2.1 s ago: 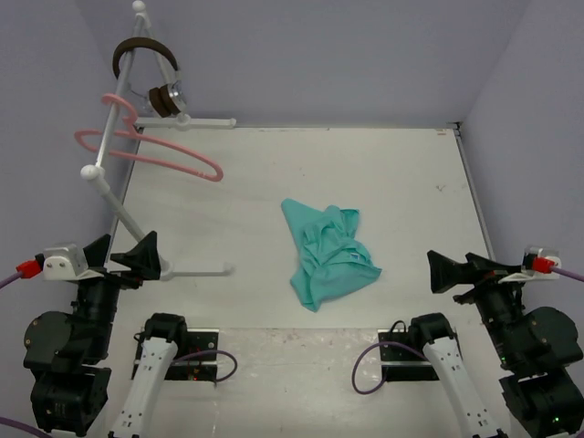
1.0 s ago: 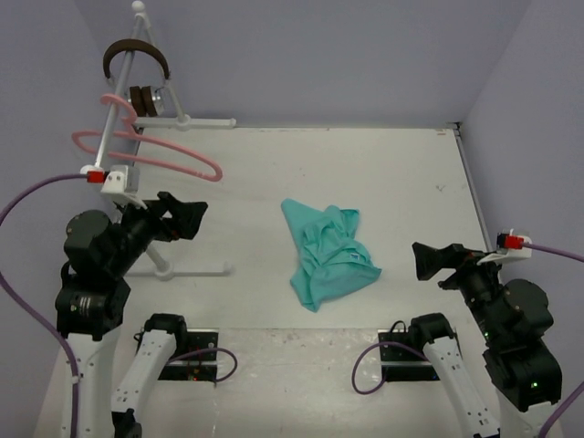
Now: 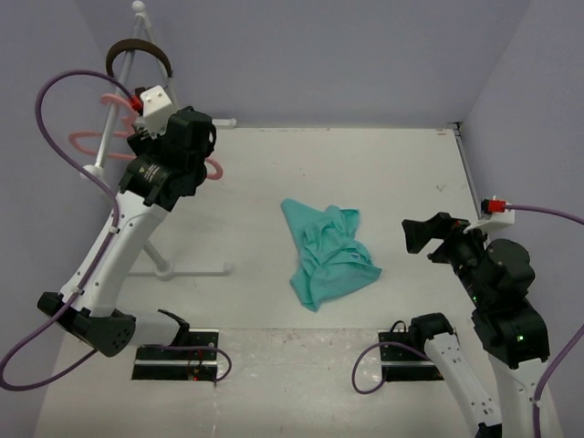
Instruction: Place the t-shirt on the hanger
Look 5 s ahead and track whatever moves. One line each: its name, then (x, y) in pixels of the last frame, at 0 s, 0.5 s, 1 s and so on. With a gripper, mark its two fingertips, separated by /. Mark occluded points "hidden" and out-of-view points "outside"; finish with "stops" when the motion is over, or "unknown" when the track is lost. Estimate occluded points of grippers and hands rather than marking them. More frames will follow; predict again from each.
pink plastic hanger: (144, 148) (142, 147) (146, 146) (152, 144) (153, 149) (158, 155) (194, 184) (242, 221) (251, 226) (249, 224) (248, 222)
robot's left gripper: (157, 157)/(191, 140) (147, 153)/(166, 142) (155, 154)/(164, 149) (158, 153)/(159, 152) (161, 150)/(162, 150) (163, 154)/(164, 154) (186, 201)/(187, 201) (238, 243)/(239, 243) (239, 238)/(239, 239) stops
robot's right gripper: (405, 220)/(438, 224) (404, 218)/(436, 223) (399, 218)/(431, 221) (397, 217)/(428, 220) (397, 216)/(428, 219) (395, 217)/(425, 220) (378, 211)/(407, 213) (334, 243)/(353, 242) (328, 256)/(347, 249) (319, 258)/(331, 245) (318, 251)/(333, 237)

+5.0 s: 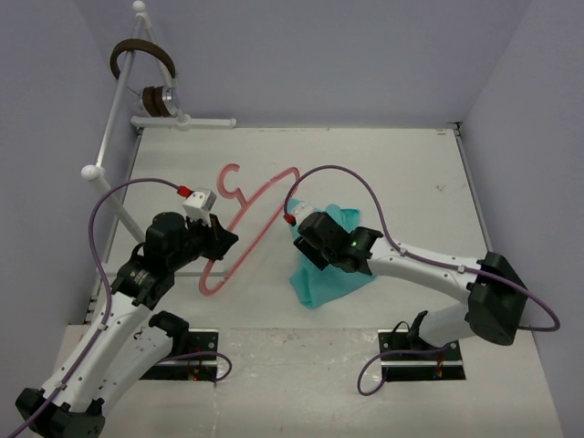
pink plastic hanger: (248, 222) (249, 222) (251, 223) (256, 222) (264, 220) (263, 216) (238, 207) (214, 198) stops
teal t-shirt: (328, 253) (328, 252) (328, 252) (328, 243) (327, 231) (329, 226) (358, 237) (371, 246) (355, 244) stops
robot's left gripper: (235, 236)/(236, 236) (236, 236)/(236, 236) (238, 237)/(238, 237) (238, 237)/(238, 237) (250, 244)/(251, 244) (245, 234)/(246, 234) (216, 222)/(217, 222) (207, 222)/(208, 222) (198, 220)/(198, 220) (203, 222)/(204, 222) (204, 222)/(205, 222)
robot's right gripper: (318, 253)/(332, 239) (328, 250)/(336, 239) (328, 253)/(332, 247) (327, 221)/(327, 221) (327, 176)/(327, 176) (341, 168)/(341, 168) (457, 146)/(457, 146) (305, 206)/(305, 206) (323, 189)/(347, 185) (332, 210)/(341, 206) (341, 185)/(341, 185)

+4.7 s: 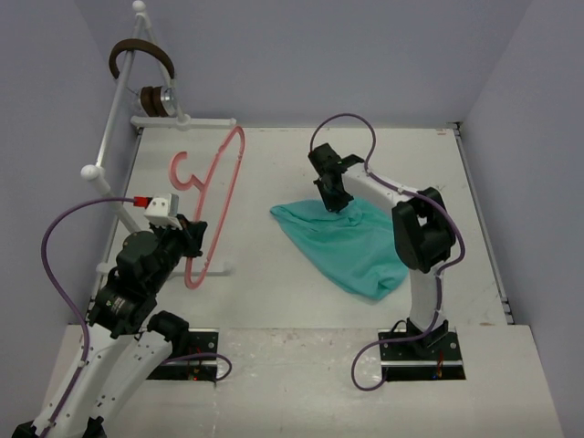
pink plastic hanger: (210, 199) (211, 199) (211, 199) (212, 200) (214, 201) (217, 202) (218, 203) (218, 203) (218, 203) (218, 203) (223, 210)
teal t-shirt: (353, 242) (353, 241) (353, 239) (352, 236) (353, 230) (357, 227) (355, 229) (349, 234) (343, 239) stops
robot's right gripper: (337, 210)/(337, 210) (348, 176)/(348, 176) (335, 207)/(361, 205) (338, 201)/(338, 201) (361, 117)/(375, 118) (329, 200)/(352, 193) (342, 218)/(345, 217) (314, 233)/(314, 233) (270, 291)/(292, 281) (322, 244)/(337, 242) (290, 220)/(304, 216)

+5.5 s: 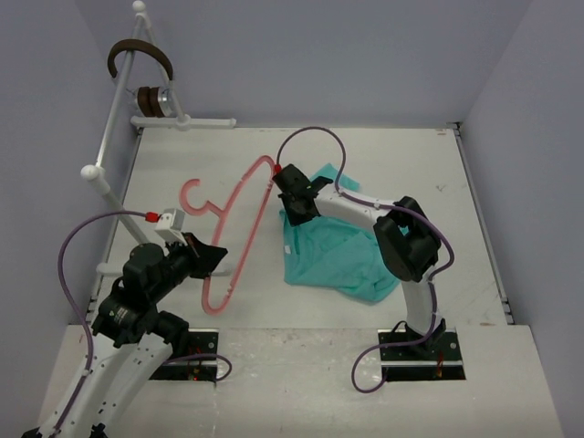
pink plastic hanger: (233, 226) (246, 248) (261, 247) (276, 239) (288, 220) (297, 198) (305, 182) (312, 189) (321, 216) (329, 226) (335, 210)
teal t-shirt: (342, 240) (340, 235) (341, 235) (341, 235) (340, 233) (335, 221) (332, 206) (336, 209) (343, 234) (350, 248) (351, 240)
robot's left gripper: (225, 250)/(225, 250) (237, 269)/(237, 269) (249, 273)/(249, 273) (260, 265)/(260, 265) (275, 251)/(275, 251) (282, 219)/(282, 219) (283, 204)/(283, 204) (289, 209)/(289, 209) (297, 229)/(297, 230) (299, 206)/(299, 222) (235, 156)/(256, 170)
robot's right gripper: (298, 222)/(298, 222) (302, 204)/(302, 204) (302, 204)/(302, 204) (299, 208)/(299, 208) (292, 207)/(292, 207) (279, 213)/(279, 213) (295, 208)/(310, 200) (355, 201)/(381, 169) (333, 220)/(341, 194) (333, 221)/(333, 221) (345, 198)/(345, 198)

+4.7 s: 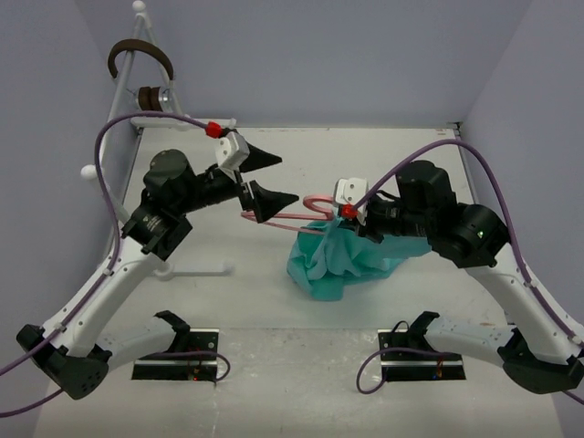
pink plastic hanger: (332, 226) (338, 199) (336, 191) (339, 202) (342, 205) (331, 198) (320, 196) (332, 205) (337, 197) (343, 193) (343, 188)
teal t-shirt: (351, 250) (351, 234) (350, 228) (339, 227) (330, 217) (317, 206) (304, 207) (311, 213) (325, 206) (332, 201) (329, 197)
robot's left gripper: (281, 159)/(297, 195) (268, 184)/(286, 189) (294, 209)/(308, 211) (277, 191)/(277, 191) (265, 153)/(265, 153) (299, 157)/(299, 157) (277, 161)/(277, 161) (261, 160)/(261, 160) (284, 165)/(284, 165) (290, 131)/(290, 131) (281, 126)/(281, 126)
robot's right gripper: (337, 221)/(337, 221) (341, 187)/(342, 187) (334, 186)/(334, 185) (341, 196)/(341, 196) (356, 204)/(357, 203) (331, 190)/(332, 190) (321, 200)/(322, 200) (337, 221)/(337, 220) (340, 202)/(340, 202) (342, 193)/(342, 192) (349, 186)/(349, 186)

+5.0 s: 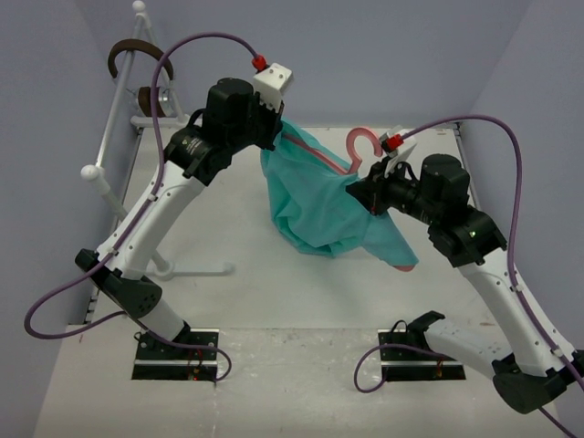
pink plastic hanger: (343, 188) (324, 185) (336, 183) (316, 189) (310, 194) (300, 197) (291, 190) (281, 186) stops
teal t-shirt: (329, 197) (315, 198) (327, 193) (314, 201) (296, 211) (284, 218) (279, 216) (272, 214) stops
robot's left gripper: (281, 126)/(281, 126) (295, 138)/(295, 138) (276, 132)/(276, 132) (296, 151)/(300, 154) (294, 128)/(306, 161) (329, 163)/(329, 170) (326, 169)/(326, 170) (301, 149)/(301, 150) (290, 144)/(290, 145) stops
robot's right gripper: (349, 186)/(349, 186) (326, 187)/(326, 186) (334, 178)/(334, 178) (315, 188)/(316, 187) (314, 196)/(314, 196) (310, 208)/(310, 208) (311, 214)/(312, 201) (336, 199)/(362, 178) (367, 201)/(373, 199) (374, 198)/(380, 196) (366, 198)/(366, 198)

